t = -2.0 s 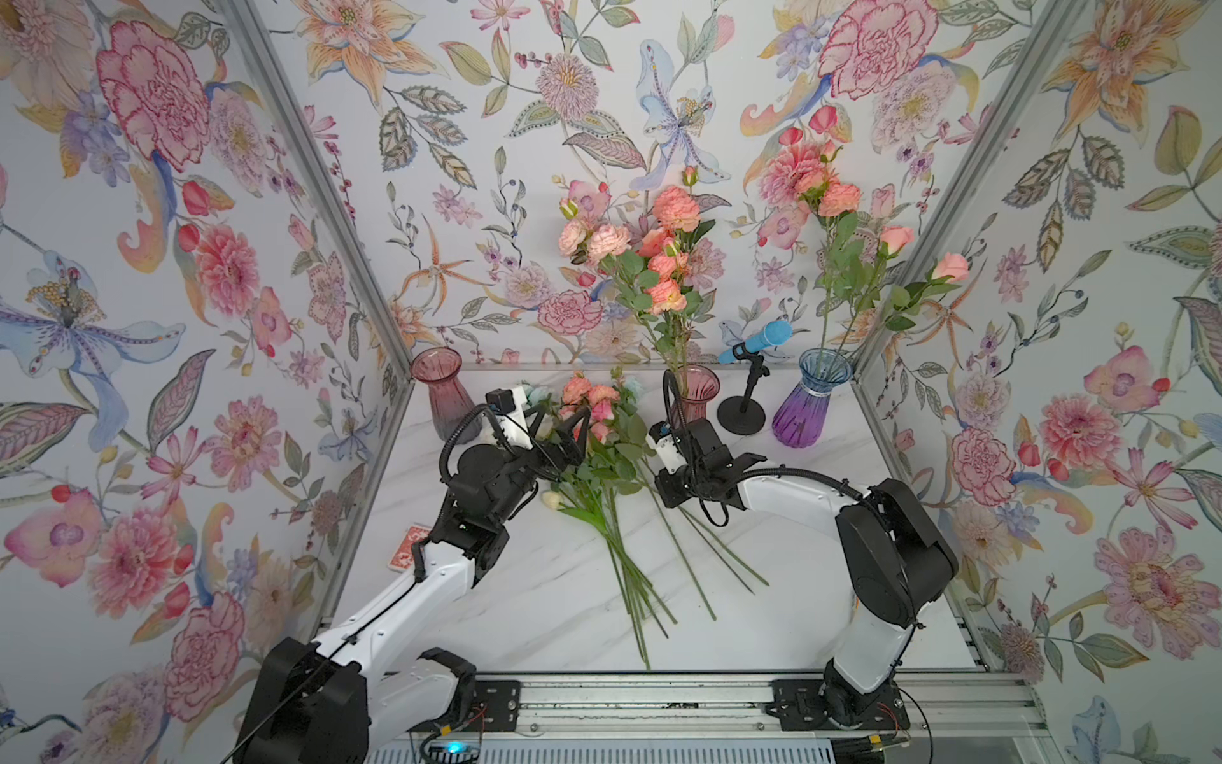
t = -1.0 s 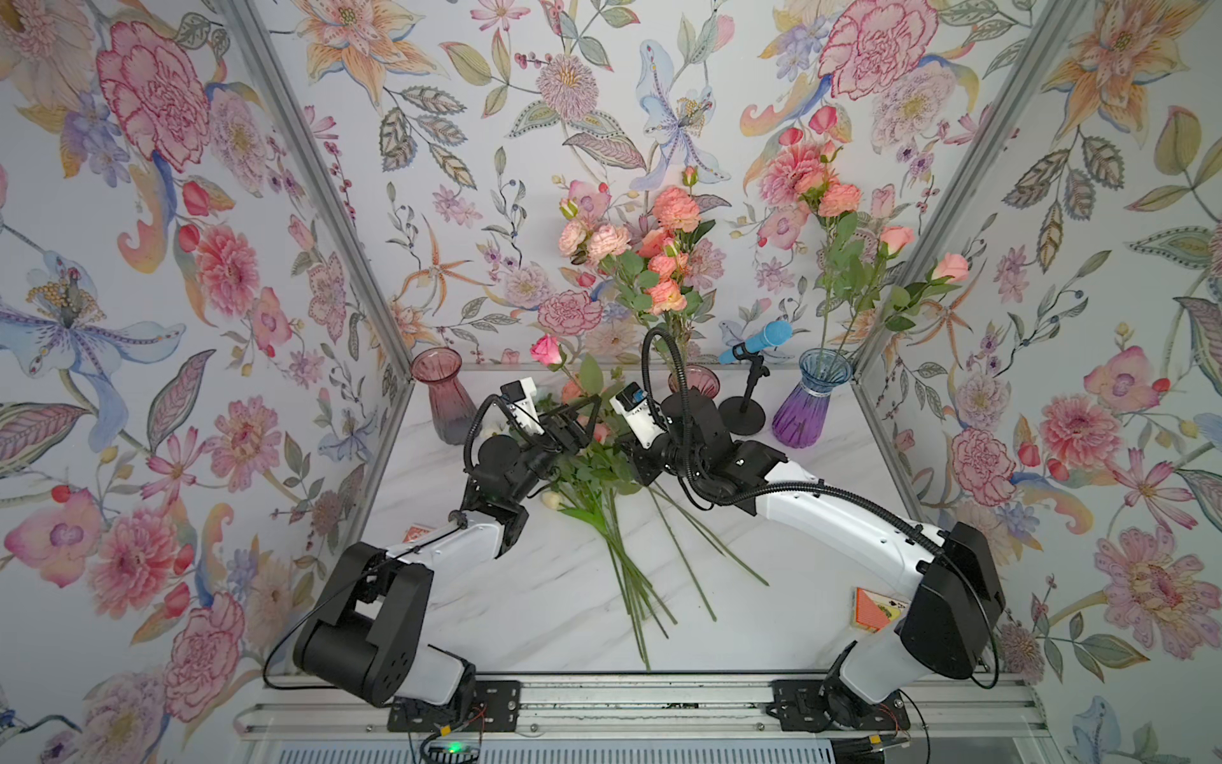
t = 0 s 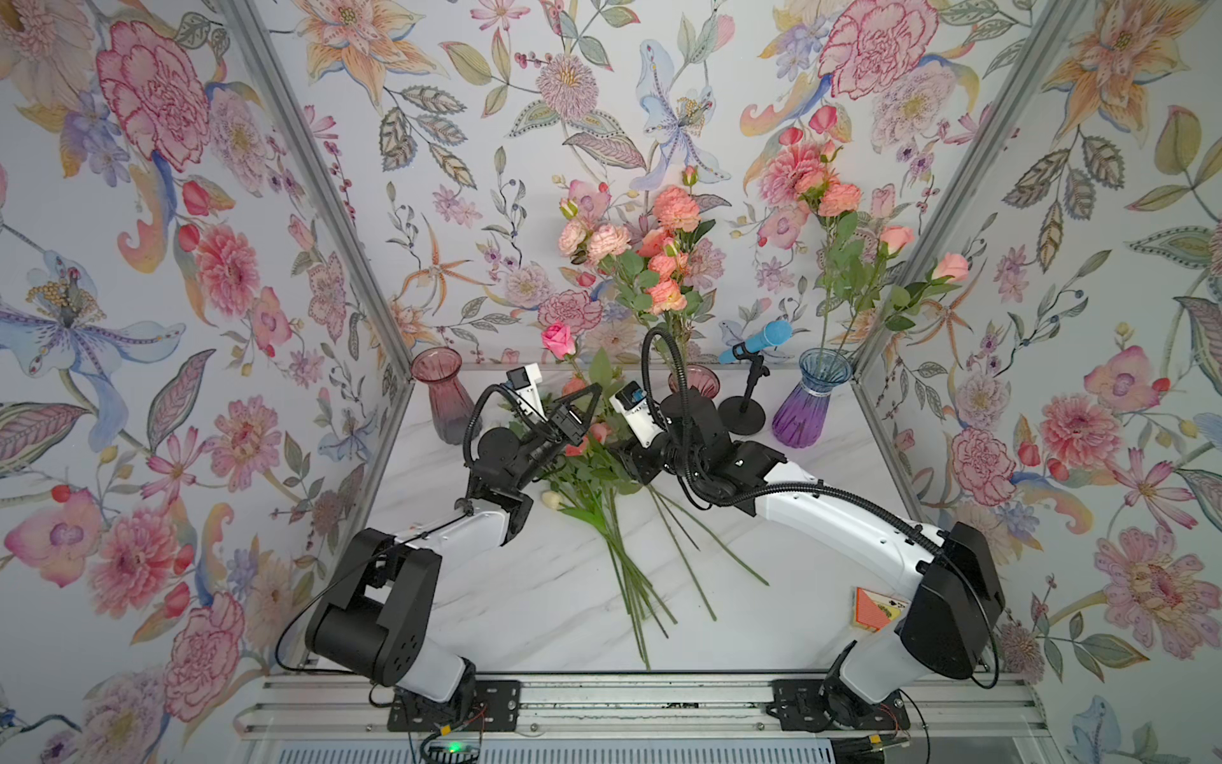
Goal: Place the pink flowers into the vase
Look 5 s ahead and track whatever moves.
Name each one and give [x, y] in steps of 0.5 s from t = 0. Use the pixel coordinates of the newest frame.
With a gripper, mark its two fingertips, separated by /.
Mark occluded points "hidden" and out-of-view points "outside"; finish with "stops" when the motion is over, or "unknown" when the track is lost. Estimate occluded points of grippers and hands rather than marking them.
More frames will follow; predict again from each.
hot pink rose with stem: [601, 403] [586, 398] [584, 397] [600, 388] [705, 324] [892, 231] [917, 233] [868, 277] [851, 287] [833, 298] [833, 298]
left gripper: [594, 386]/[600, 390] [581, 381]/[587, 385] [580, 381]/[587, 386] [578, 382]/[593, 388] [561, 382]/[603, 390] [561, 383]/[603, 390] [561, 385]/[603, 392] [559, 386]/[602, 393] [554, 385]/[599, 393] [548, 384]/[596, 393] [540, 385]/[589, 395]
right gripper: [609, 451]/[624, 437] [609, 449]/[628, 434] [602, 443]/[616, 433] [607, 427]/[615, 422] [696, 365]/[704, 362] [845, 295]/[853, 292] [861, 306]/[869, 302] [833, 329]/[841, 323] [819, 332]/[827, 317] [804, 334]/[813, 311] [714, 420]/[721, 397]

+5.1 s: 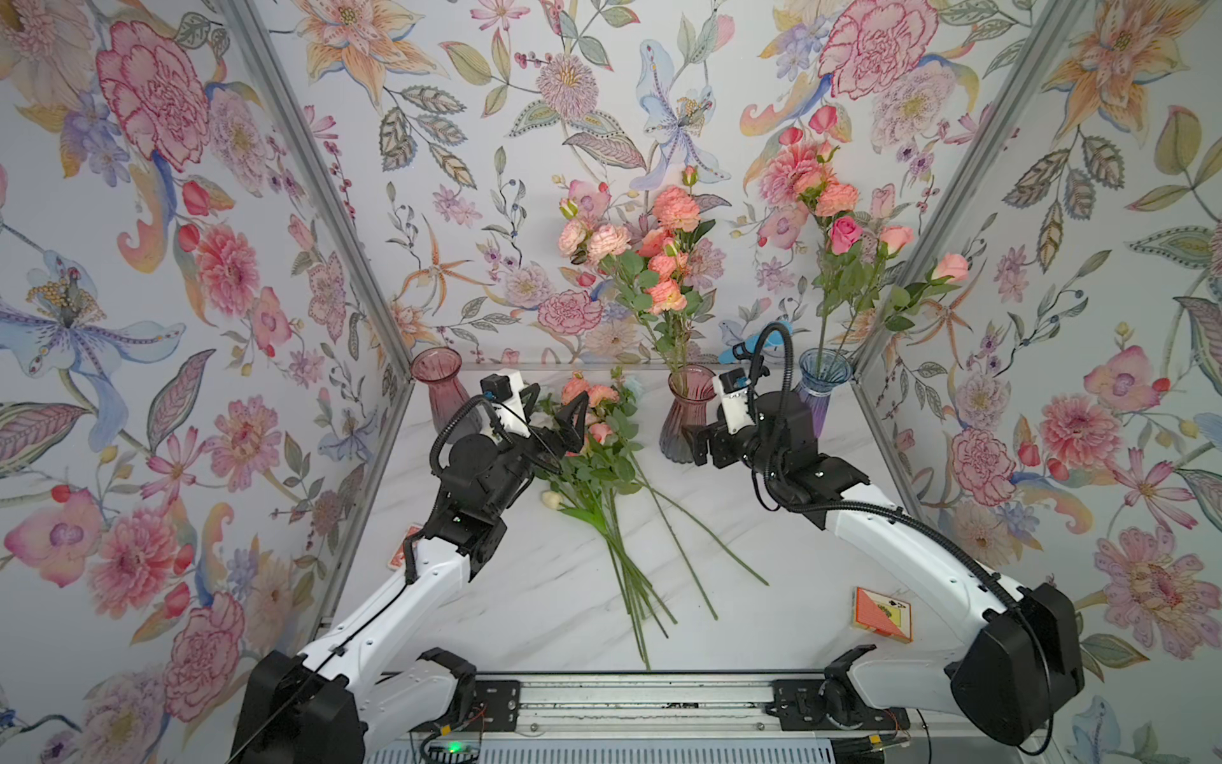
peach flower stem with two blooms and bud: [619, 445] [619, 445] [619, 445] [619, 445] [619, 445] [619, 445] [623, 444] [614, 443] [610, 442] [611, 441] [607, 412]
right gripper: [687, 449]/[693, 428] [654, 496]/[668, 478] [660, 501]/[672, 489] [672, 500]/[680, 493] [671, 503]/[678, 496] [680, 513]/[688, 505] [695, 517]/[702, 511] [674, 519]/[681, 513] [654, 514]/[665, 506] [652, 520]/[663, 513] [654, 504]/[663, 498]

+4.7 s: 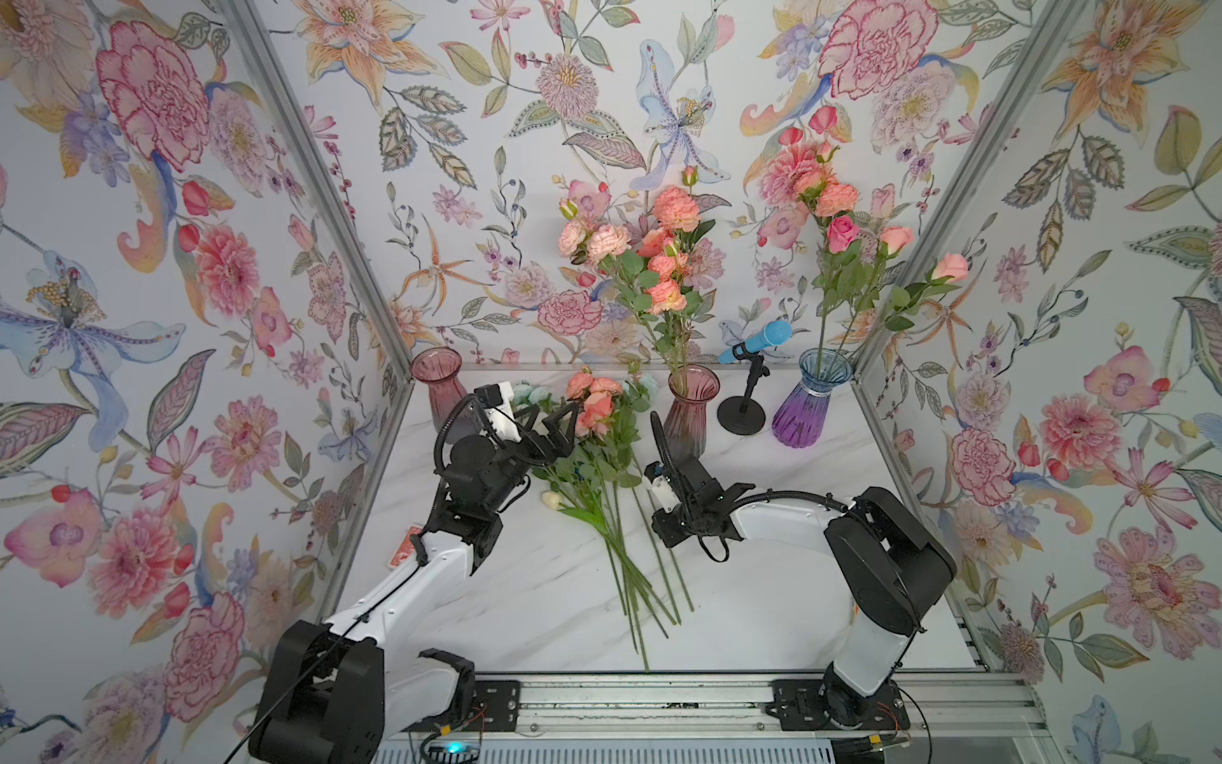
peach flower stem with two blooms and bud: [611, 441] [606, 398] [599, 364] [584, 371] [570, 377] [556, 378] [554, 371] [528, 329] [483, 267] [445, 213] [447, 177]
left gripper: [533, 405]/[575, 405] [539, 402]/[578, 404] [546, 397]/[581, 401] [556, 388]/[584, 389] [565, 378]/[588, 377] [573, 373]/[586, 373] [575, 369]/[583, 372] [553, 342]/[561, 344] [510, 302]/[520, 302] [457, 279]/[467, 279] [451, 248]/[460, 248]
right gripper: [653, 523]/[663, 518] [655, 494]/[664, 488] [656, 471]/[664, 466] [652, 479]/[660, 474] [648, 487]/[656, 482] [645, 489]/[653, 483] [640, 490]/[655, 480] [630, 492]/[654, 478] stops

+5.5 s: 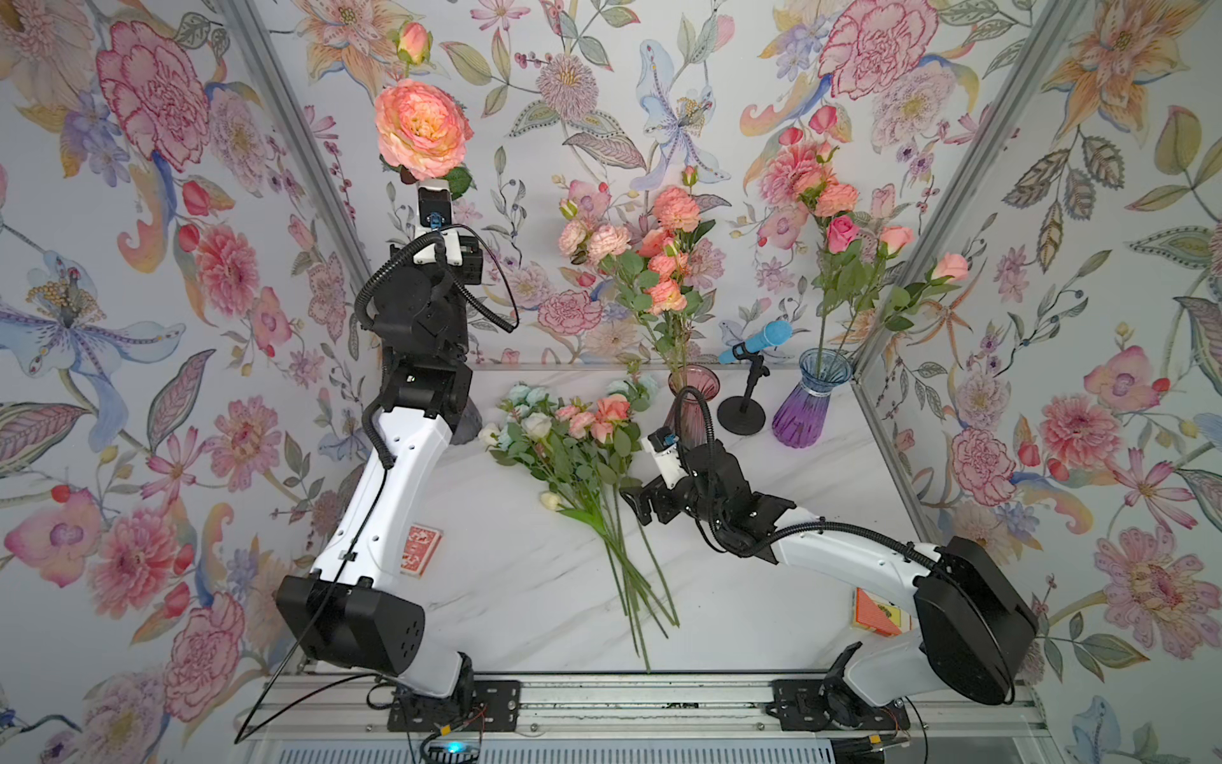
peach flower stem with two blooms and bud: [430, 176] [432, 184] [435, 211] [437, 257] [441, 282] [465, 288] [491, 296] stops
single peach rose with stem: [624, 466] [624, 466] [624, 466] [624, 466] [624, 466] [624, 466] [624, 466] [624, 466] [626, 465] [615, 448] [590, 415]
left gripper: [441, 239]/[451, 239] [442, 241]/[452, 241] [443, 255]/[453, 255] [439, 275]/[458, 275] [430, 282]/[470, 282] [422, 297]/[474, 299] [425, 319]/[484, 321] [429, 331]/[487, 332] [439, 343]/[495, 343] [467, 355]/[518, 355] [500, 362]/[543, 362]
right gripper: [621, 493]/[651, 478] [621, 493]/[651, 478] [621, 493]/[651, 478] [619, 494]/[650, 479] [617, 497]/[647, 481] [614, 498]/[645, 483] [608, 504]/[635, 490] [624, 504]/[643, 494] [636, 503]/[647, 496] [631, 494]/[638, 488] [616, 479]/[624, 473]

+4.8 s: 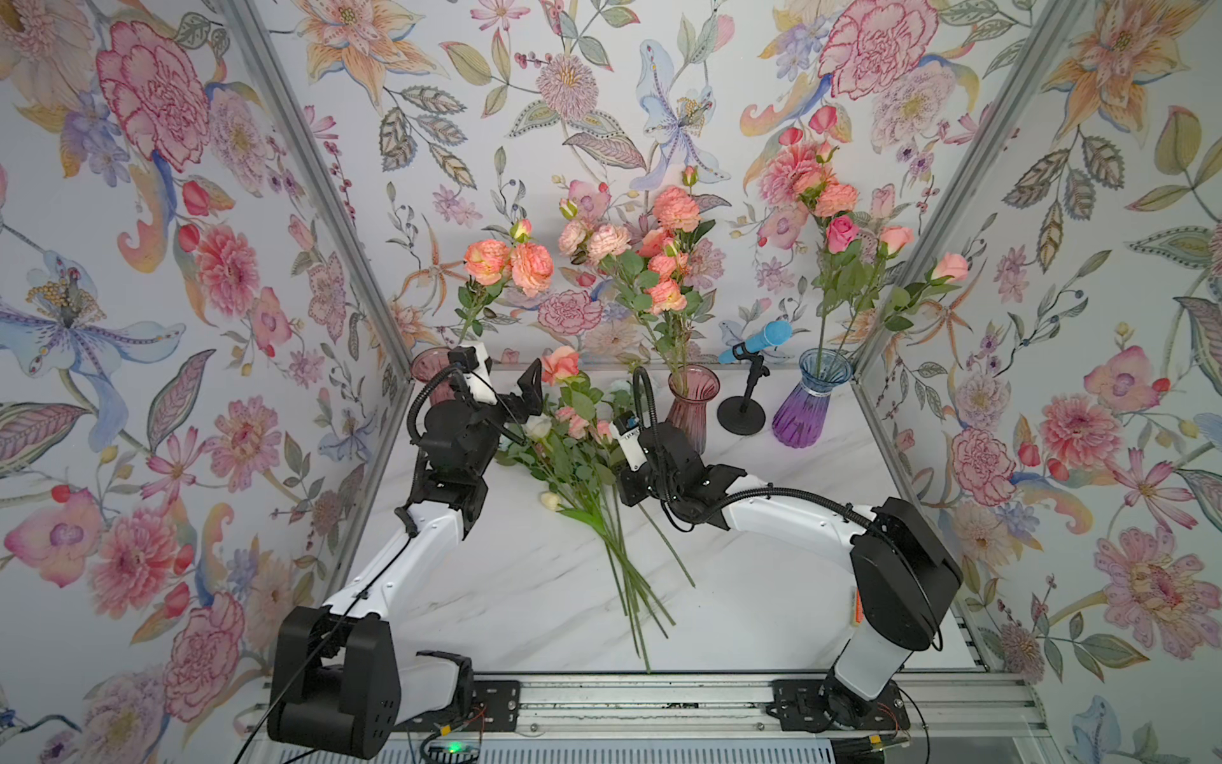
single peach rose with stem: [596, 424] [581, 402] [573, 399] [569, 396] [565, 393] [561, 392] [557, 392] [554, 395] [521, 377] [488, 359] [441, 331]
left gripper: [491, 361]/[538, 361] [515, 364]/[550, 363] [535, 367]/[563, 365] [544, 365]/[563, 365] [554, 366]/[564, 367] [557, 367]/[565, 369] [556, 367]/[563, 369] [556, 369]/[563, 372] [523, 357]/[531, 359] [490, 346]/[499, 346] [445, 342]/[454, 342]
right gripper: [621, 483]/[628, 478] [609, 472]/[617, 466] [601, 472]/[609, 466] [599, 472]/[606, 466] [595, 472]/[603, 466] [593, 472]/[600, 466] [588, 472]/[600, 462] [578, 464]/[600, 453] [581, 465]/[605, 453] [584, 466]/[610, 453] [592, 472]/[619, 459]

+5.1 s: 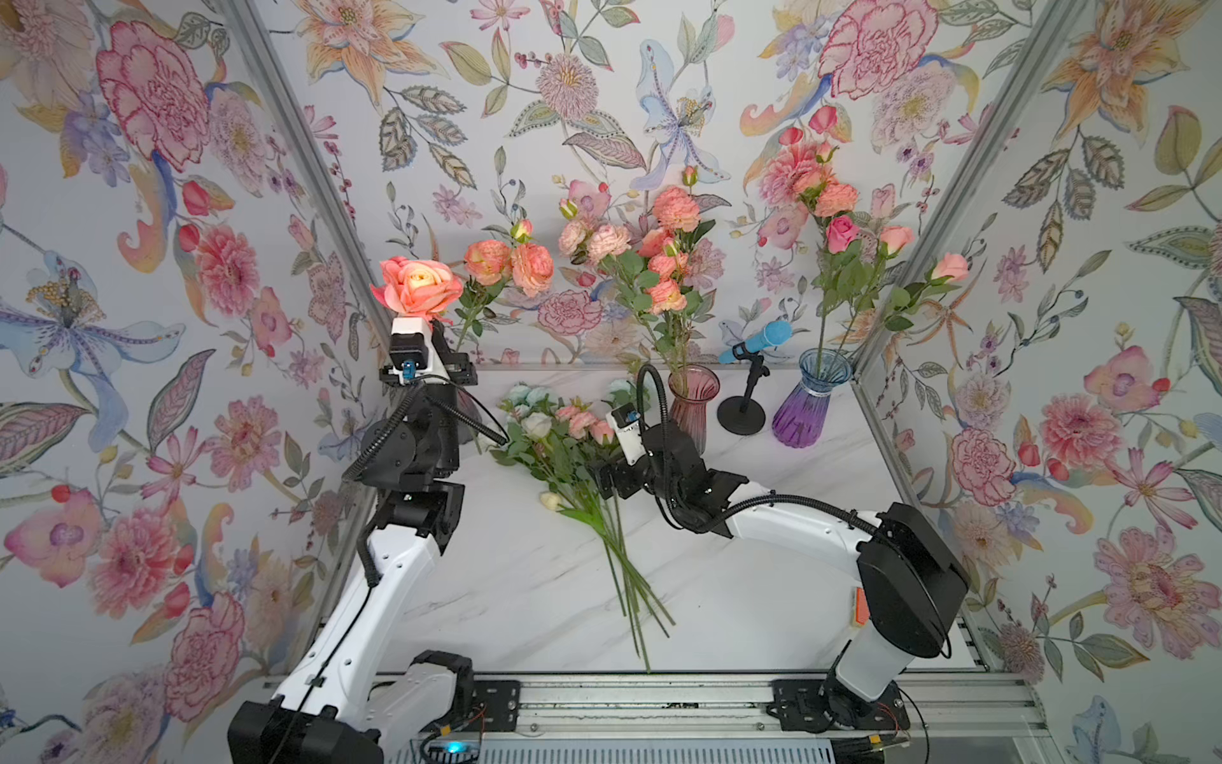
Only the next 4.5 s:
single peach rose with stem: [431, 325] [422, 308] [438, 260] [442, 230] [432, 245] [423, 293] [428, 312] [427, 295] [420, 267] [413, 238]
left gripper: [435, 342]/[445, 342] [424, 334]/[433, 334] [435, 293]/[445, 293] [437, 267]/[447, 267] [432, 281]/[441, 281] [429, 319]/[438, 319] [433, 331]/[443, 331] [432, 316]/[441, 316] [426, 296]/[436, 296] [420, 276]/[430, 276]

